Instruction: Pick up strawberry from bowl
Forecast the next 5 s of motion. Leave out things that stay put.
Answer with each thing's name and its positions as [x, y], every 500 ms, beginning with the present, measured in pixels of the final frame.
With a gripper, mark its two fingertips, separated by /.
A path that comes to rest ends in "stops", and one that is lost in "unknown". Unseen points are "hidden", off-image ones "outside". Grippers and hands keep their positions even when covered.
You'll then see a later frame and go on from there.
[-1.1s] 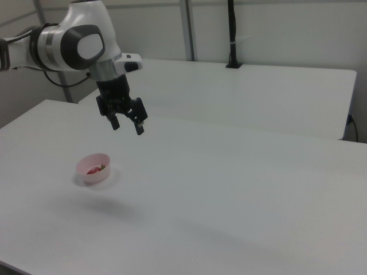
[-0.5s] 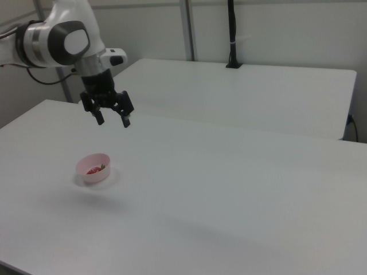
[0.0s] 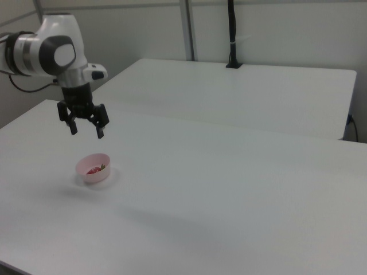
red strawberry: [95, 171] [95, 171] [95, 171] [95, 171] [94, 171] [93, 169] [92, 157] [106, 146] [126, 137] [144, 135] [152, 157]
gripper: [102, 137]/[77, 134] [99, 160]/[78, 155] [101, 169]/[84, 165] [102, 172]/[85, 168] [102, 179]/[89, 176] [102, 178]/[92, 176] [102, 166]/[93, 164] [103, 139]/[92, 137] [130, 132]/[118, 129] [157, 142]/[145, 140] [163, 175]/[151, 174]

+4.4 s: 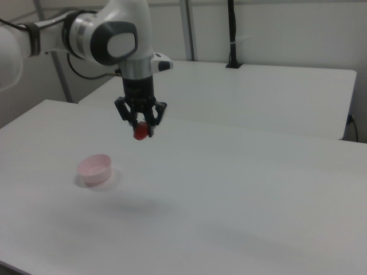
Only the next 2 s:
red strawberry: [142, 130] [150, 151] [158, 173] [162, 185] [162, 185]
gripper: [152, 136]/[139, 134] [162, 169]/[150, 168] [173, 185]/[154, 184] [173, 155]/[147, 153] [161, 122]/[135, 119]

